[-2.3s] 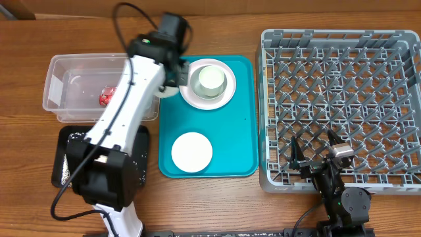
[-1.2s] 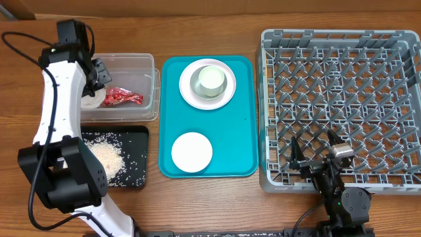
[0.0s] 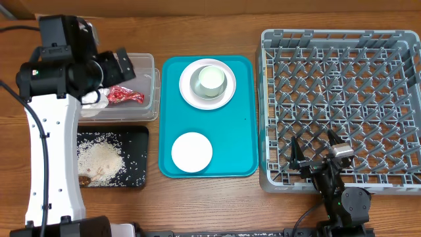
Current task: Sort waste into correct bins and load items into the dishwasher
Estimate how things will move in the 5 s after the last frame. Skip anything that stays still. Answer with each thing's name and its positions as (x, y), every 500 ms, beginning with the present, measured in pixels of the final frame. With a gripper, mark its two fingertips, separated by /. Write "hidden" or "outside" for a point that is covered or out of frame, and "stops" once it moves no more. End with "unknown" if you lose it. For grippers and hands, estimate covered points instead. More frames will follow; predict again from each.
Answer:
robot's left gripper: (100, 81)/(134, 67) (118, 100)/(149, 86) (126, 97)/(155, 84) (119, 98)/(150, 86) stops
robot's right gripper: (294, 137)/(328, 130) (293, 137)/(327, 130) (298, 141)/(331, 130) (286, 119)/(317, 112) (249, 121)/(256, 121) (203, 149)/(221, 140) (185, 152)/(192, 149) (176, 156)/(182, 153) (174, 158)/(180, 155) (174, 158)/(179, 155) (172, 161)/(178, 158)

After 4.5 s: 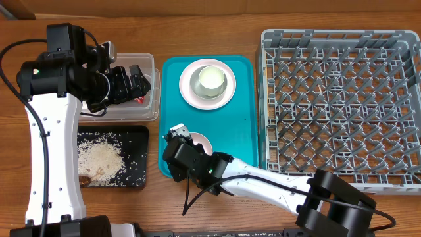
small pink bowl: (191, 152) (191, 152) (191, 152) (192, 152) (205, 129) (237, 74) (289, 33) (293, 41) (298, 50) (303, 58) (305, 58)
robot's right gripper: (174, 158)/(179, 155) (172, 161)/(178, 158) (174, 166)/(182, 161) (177, 163)/(177, 162) (184, 152)/(184, 152) (219, 81)/(220, 81) (290, 30)/(290, 30) (294, 41)/(294, 41) (304, 44)/(304, 47) (335, 46)/(333, 52) (347, 39)/(346, 45)

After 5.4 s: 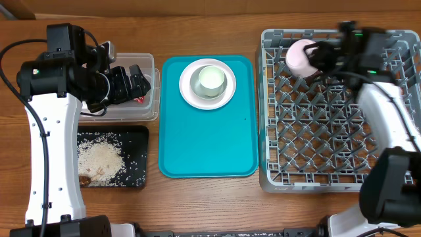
robot's right gripper: (300, 51)/(305, 53) (311, 49)/(312, 49) (309, 53)/(309, 53) (307, 56)/(308, 56) (326, 59)/(328, 60) (270, 55)/(277, 54) (241, 71)/(255, 67) (235, 77)/(264, 70) (223, 86)/(249, 77) (216, 94)/(243, 84) (218, 95)/(236, 89)

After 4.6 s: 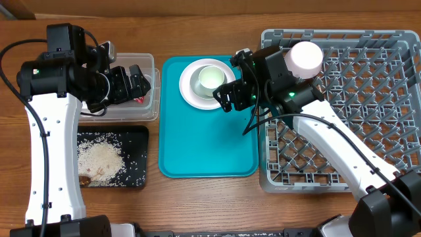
white cup: (211, 80) (211, 80) (211, 80) (211, 80) (211, 80) (211, 80) (209, 79) (215, 52) (227, 54) (234, 58) (239, 61)
robot's left gripper: (118, 98)/(149, 86) (118, 98)/(149, 86) (111, 53)/(143, 43) (193, 64)/(219, 60) (198, 75)/(208, 73) (197, 82)/(203, 81) (199, 78)/(199, 78) (198, 52)/(198, 52) (223, 57)/(223, 57) (230, 59)/(230, 59) (231, 60)/(231, 60)
robot's right gripper: (215, 95)/(240, 85) (222, 91)/(240, 87) (268, 76)/(291, 81) (274, 77)/(300, 85) (277, 78)/(306, 87) (277, 78)/(306, 87) (277, 78)/(305, 87) (244, 83)/(264, 72) (242, 93)/(248, 71) (244, 92)/(247, 65) (243, 85)/(249, 58)

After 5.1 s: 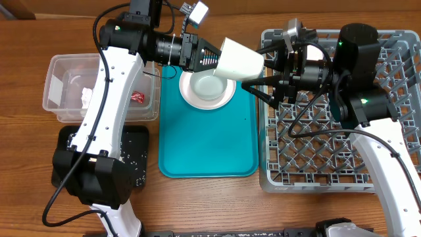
white cup: (239, 61) (239, 61) (239, 61) (240, 62) (259, 65) (291, 71) (291, 82) (290, 87) (288, 92) (285, 94) (284, 95)
robot's left gripper: (231, 60)/(231, 60) (230, 60)/(230, 60) (230, 60)/(230, 60) (228, 62)/(230, 61) (186, 62)/(205, 55) (171, 69)/(198, 62) (163, 70)/(191, 63) (159, 70)/(189, 64) stops
robot's right gripper: (243, 84)/(249, 57) (241, 79)/(246, 58) (242, 78)/(244, 59) (242, 77)/(245, 61) (252, 76)/(266, 70) (284, 80)/(305, 81) (285, 92)/(306, 93) (284, 95)/(304, 96) (283, 97)/(304, 98) (280, 97)/(306, 99) (289, 78)/(296, 78)

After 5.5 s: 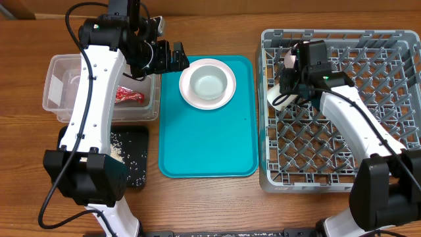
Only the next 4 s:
robot's left gripper: (159, 70)/(188, 64) (159, 70)/(188, 64) (159, 70)/(188, 64) (146, 64)/(178, 60) (94, 73)/(127, 62) stops
robot's right gripper: (286, 80)/(293, 80) (282, 89)/(291, 90) (263, 81)/(272, 81) (221, 89)/(234, 85) (183, 97)/(204, 86) (181, 86)/(201, 76) (187, 95)/(203, 87) (189, 94)/(204, 85) (193, 97)/(205, 88)

